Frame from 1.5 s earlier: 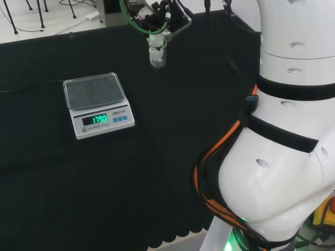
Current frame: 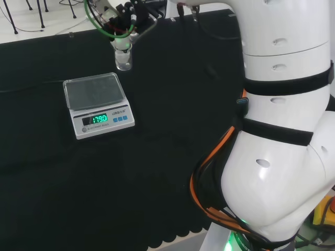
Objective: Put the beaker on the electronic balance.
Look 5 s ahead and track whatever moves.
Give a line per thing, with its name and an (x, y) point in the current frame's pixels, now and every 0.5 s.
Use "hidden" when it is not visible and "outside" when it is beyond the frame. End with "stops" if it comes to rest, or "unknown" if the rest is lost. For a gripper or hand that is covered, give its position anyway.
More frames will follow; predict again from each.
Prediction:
small glass beaker: (124, 57) (114, 63) (106, 70) (102, 78) (100, 81) (99, 84) (97, 86) (96, 86) (96, 85) stops
robot's hand: (122, 53) (110, 60) (103, 66) (98, 75) (96, 79) (95, 80) (93, 81) (91, 82) (93, 83) (88, 76) (83, 70)

